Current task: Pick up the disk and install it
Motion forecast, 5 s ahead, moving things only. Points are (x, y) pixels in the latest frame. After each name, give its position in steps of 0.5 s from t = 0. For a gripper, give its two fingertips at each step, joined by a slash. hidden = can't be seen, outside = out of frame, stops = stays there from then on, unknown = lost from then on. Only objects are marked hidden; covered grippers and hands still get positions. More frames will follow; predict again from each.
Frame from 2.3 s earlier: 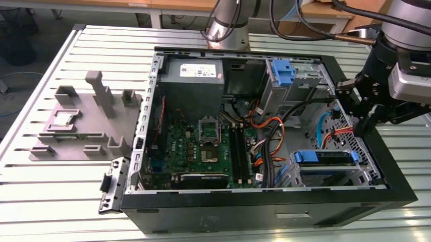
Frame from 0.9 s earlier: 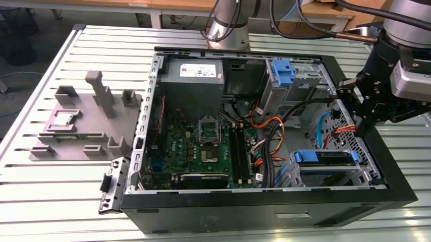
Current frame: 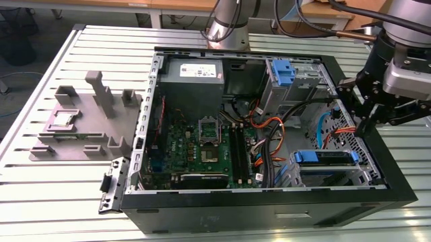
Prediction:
gripper: (363, 129)/(367, 131) (362, 131)/(366, 132) (358, 131)/(362, 132) (358, 131)/(362, 132) (357, 131)/(362, 133) (357, 133)/(361, 134) (356, 134)/(360, 136) (355, 135)/(359, 137) (354, 136)/(358, 139) (353, 137)/(356, 140) (351, 138)/(355, 141)

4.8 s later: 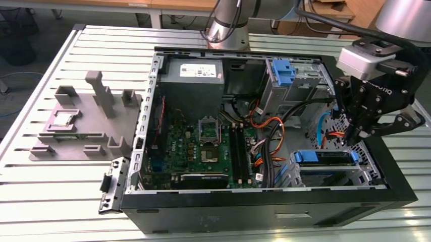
gripper: (352, 138)/(355, 140) (350, 138)/(353, 141) (349, 139)/(351, 142) (347, 140)/(349, 143) (345, 141)/(347, 144) (344, 141)/(346, 144) (344, 141)/(346, 144) (343, 141)/(346, 144) (342, 140)/(344, 143) (343, 143)/(345, 146) (342, 144)/(344, 147)

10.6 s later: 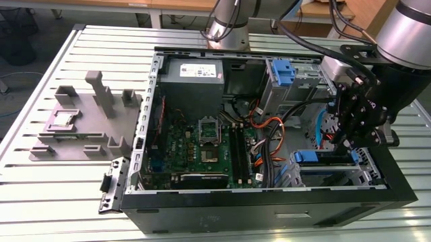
gripper: (339, 142)/(343, 148) (341, 145)/(341, 145) (341, 145)/(341, 145) (340, 145)/(340, 145) (339, 145)/(339, 145) (339, 145)/(339, 145) (341, 141)/(341, 141) (344, 137)/(344, 137) (344, 135)/(344, 136) stops

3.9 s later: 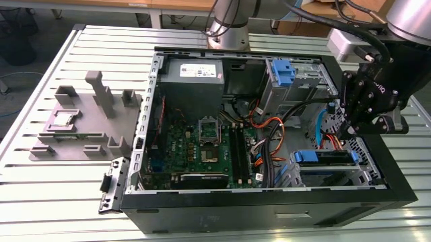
gripper: (345, 135)/(345, 136) (342, 135)/(342, 136) (342, 135)/(342, 135) (342, 132)/(342, 132) (341, 128)/(341, 128) (339, 123)/(339, 124) (337, 119)/(337, 119) (337, 114)/(337, 114) (336, 111)/(336, 111) (335, 107)/(335, 107) (333, 103)/(333, 104)

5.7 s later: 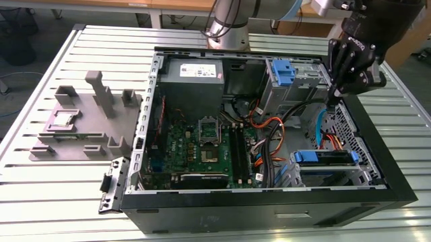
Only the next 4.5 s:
gripper: (332, 102)/(332, 102) (331, 102)/(331, 102) (330, 103)/(333, 108) (329, 103)/(333, 110) (330, 107)/(335, 114) (330, 110)/(335, 117) (332, 114)/(334, 118) (332, 117)/(335, 121) (332, 118)/(337, 125) (334, 122)/(337, 126)

